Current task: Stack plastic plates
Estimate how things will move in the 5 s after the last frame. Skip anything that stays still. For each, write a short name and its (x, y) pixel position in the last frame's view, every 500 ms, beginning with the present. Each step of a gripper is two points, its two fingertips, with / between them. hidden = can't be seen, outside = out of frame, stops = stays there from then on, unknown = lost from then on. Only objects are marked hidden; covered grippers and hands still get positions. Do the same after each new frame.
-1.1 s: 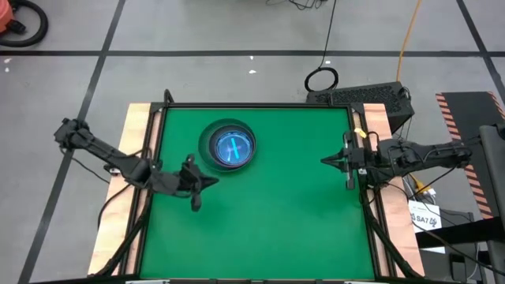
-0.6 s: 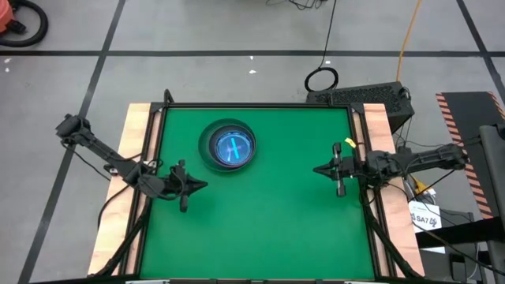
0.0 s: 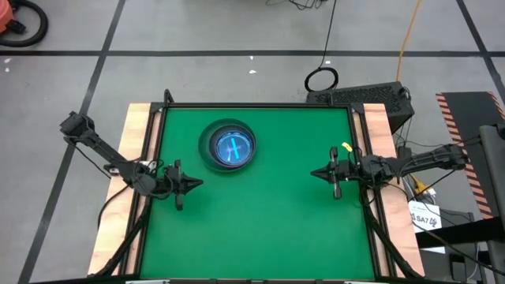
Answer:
robot's left gripper: (204, 183)/(204, 183) (201, 188)/(201, 188) (195, 180)/(195, 180) (194, 176)/(194, 176) (197, 168)/(197, 169) (197, 164)/(197, 164) (198, 168)/(198, 168) stops

